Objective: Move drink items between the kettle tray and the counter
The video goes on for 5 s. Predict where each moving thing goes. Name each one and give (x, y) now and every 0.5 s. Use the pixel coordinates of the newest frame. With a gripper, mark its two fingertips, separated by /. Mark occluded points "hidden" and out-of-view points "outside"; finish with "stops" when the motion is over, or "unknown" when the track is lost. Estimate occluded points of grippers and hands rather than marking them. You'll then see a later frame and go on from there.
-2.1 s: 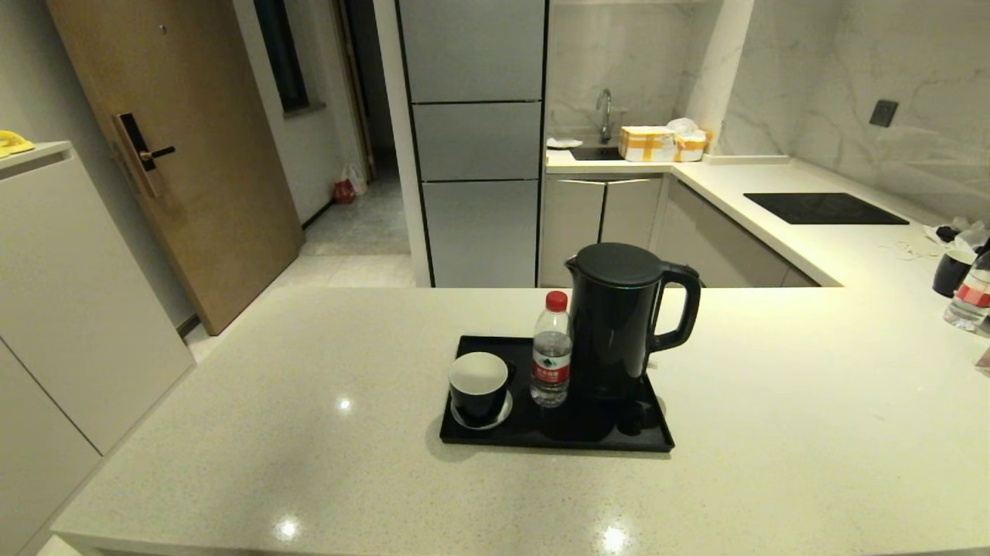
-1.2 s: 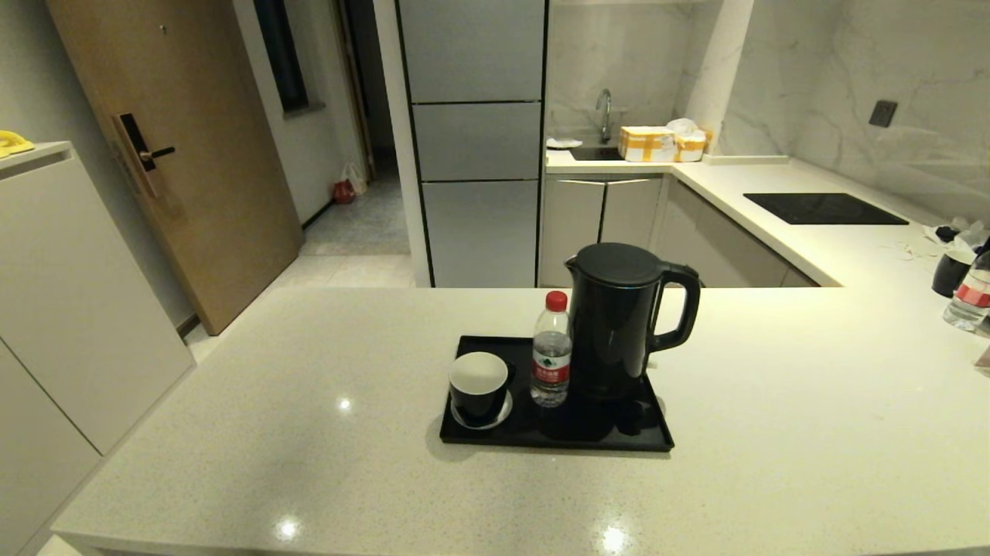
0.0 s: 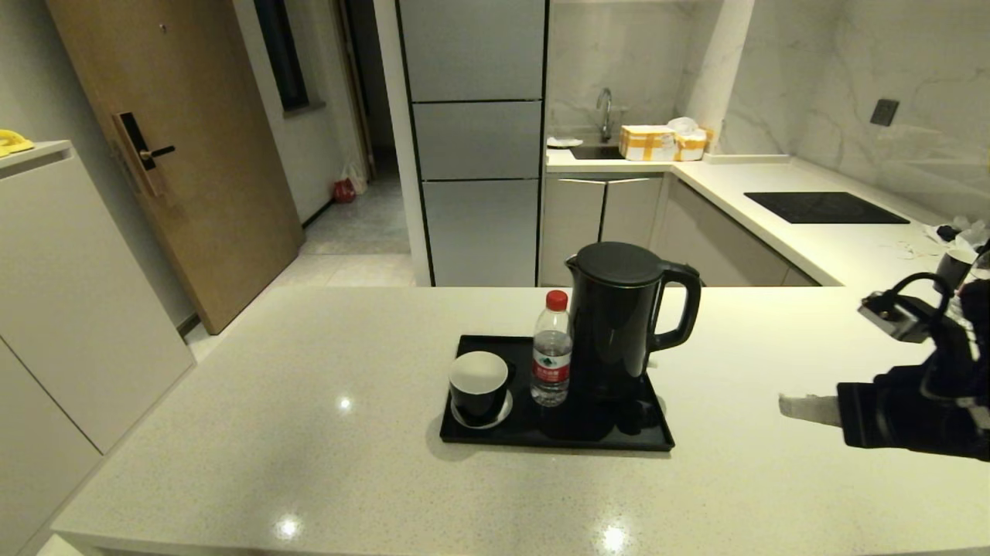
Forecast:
black electric kettle: (623, 320) (623, 320) (623, 320) (623, 320) (623, 320) (626, 320) (645, 320) (698, 321) (750, 322) (777, 330) (775, 345)
robot's right gripper: (776, 412)/(800, 410) (695, 323)/(746, 323) (667, 323)/(725, 323) (660, 314)/(721, 316) (654, 309)/(715, 311) (665, 310)/(697, 311) (681, 309)/(694, 309) (735, 273)/(751, 274) (818, 291)/(835, 294) (827, 334)/(845, 337) (821, 361)/(838, 364)

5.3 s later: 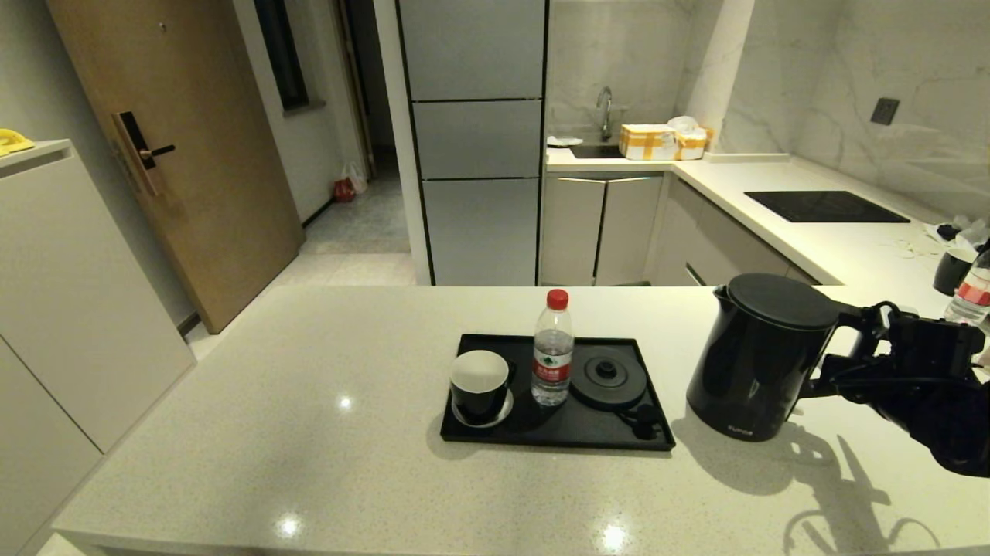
robot's left gripper: outside outside outside outside outside outside outside outside outside (225, 518)/(244, 532) (313, 473)/(355, 497)
robot's right gripper: (815, 363)/(850, 368) (808, 356)/(869, 366) (829, 355)/(906, 366) (958, 332)/outside outside outside outside outside stops

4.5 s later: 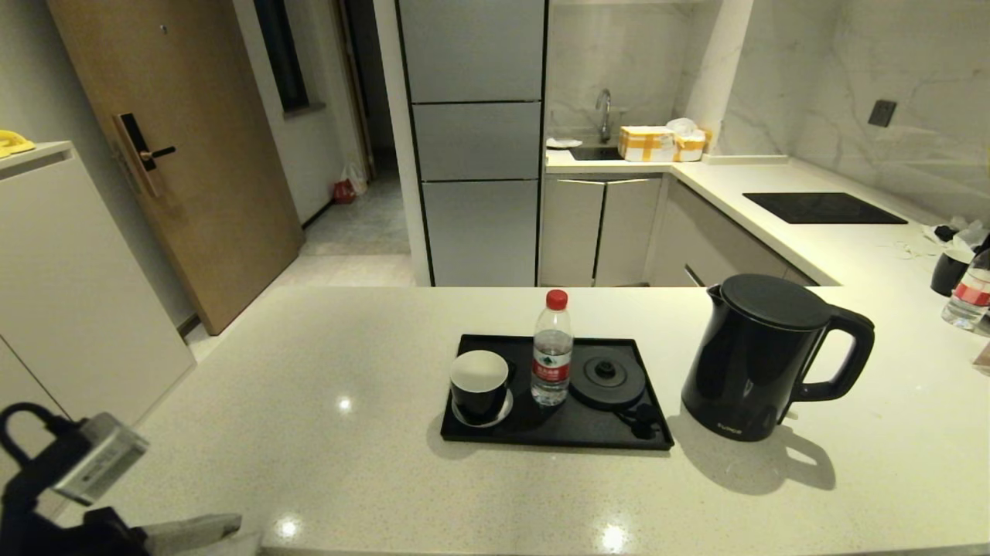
black mug with white interior: (480, 386) (480, 386) (480, 386) (480, 386) (480, 386) (480, 384) (480, 383) (479, 383) (478, 379) (468, 371) (432, 345)
robot's left gripper: (231, 519)/(253, 534) (319, 468)/(362, 491) (412, 394)/(468, 421) (432, 405)/(490, 434) (433, 394)/(490, 416) (443, 379)/(498, 401) (448, 372)/(502, 394) (451, 369)/(504, 390) (454, 366)/(502, 384) (451, 356)/(500, 374) (403, 332)/(455, 344)

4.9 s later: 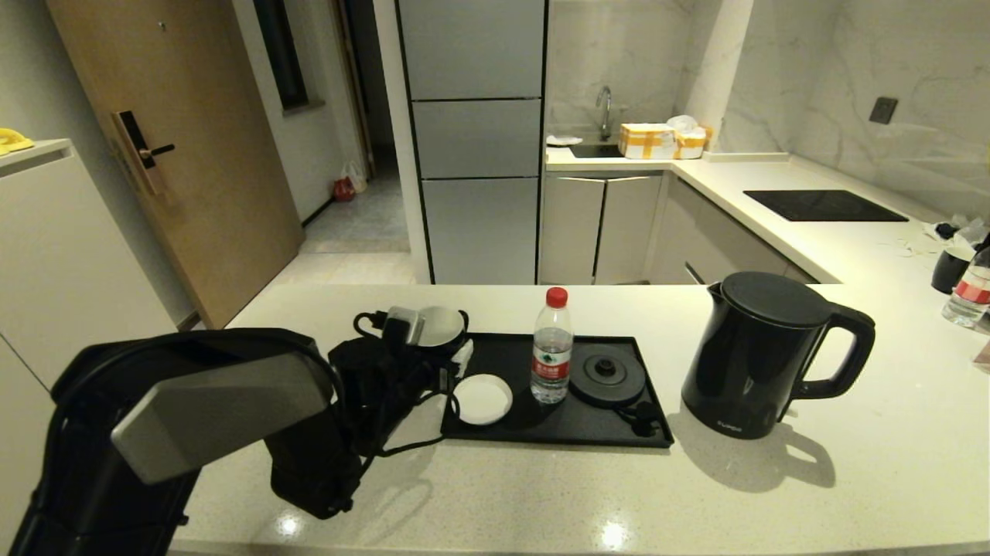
black mug with white interior: (438, 344) (395, 357) (369, 381) (379, 386) (379, 391) (379, 396) (379, 398) (379, 398) (379, 398) (379, 398) hidden
robot's left gripper: (413, 332)/(465, 345) (362, 348)/(414, 356) (349, 377)/(399, 385) (360, 385)/(409, 394) (360, 393)/(409, 403) (356, 404)/(408, 416) (351, 412)/(406, 426) (318, 425)/(381, 443) (306, 396)/(346, 410) (414, 313)/(417, 314) (529, 388)/(531, 389)

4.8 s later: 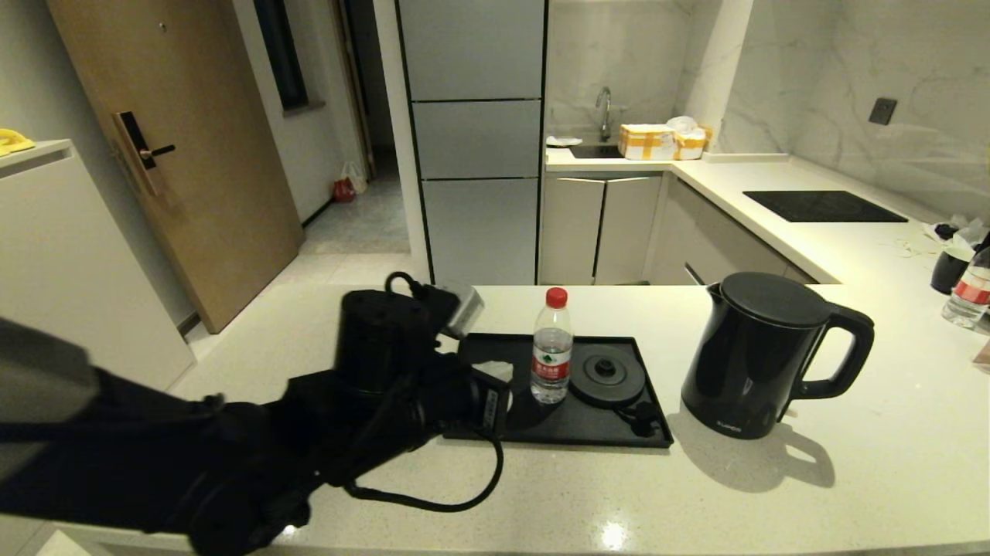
water bottle with red cap: (551, 349) (551, 349) (551, 349) (552, 348) (554, 346) (554, 346) (552, 344) (549, 339) (493, 289) (340, 272) (236, 293)
robot's left gripper: (499, 367)/(501, 368) (538, 384)/(562, 394) (537, 363)/(585, 380) (529, 351)/(585, 368) (528, 348)/(586, 365) (527, 343)/(583, 359) (533, 348)/(569, 358) (536, 345)/(563, 352) (498, 299)/(530, 304) (324, 283)/(359, 280) (218, 320)/(253, 312)

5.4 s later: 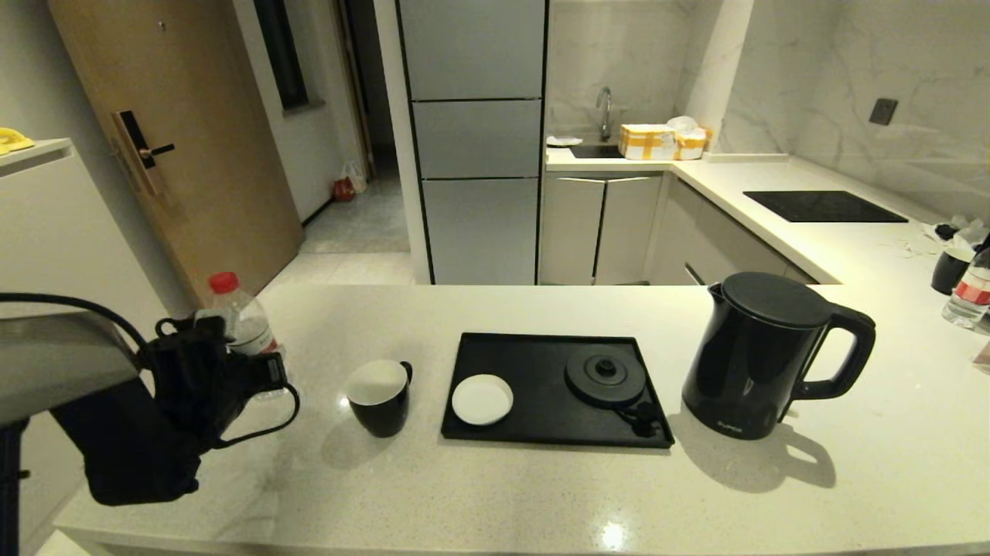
water bottle with red cap: (252, 338) (275, 349) (299, 359) (314, 367) stops
robot's left gripper: (245, 353)/(278, 349) (298, 380)/(327, 379) (300, 392)/(341, 391) (291, 400)/(345, 399) (268, 429)/(331, 426) (246, 404)/(284, 401) (227, 317)/(230, 316) outside outside outside outside

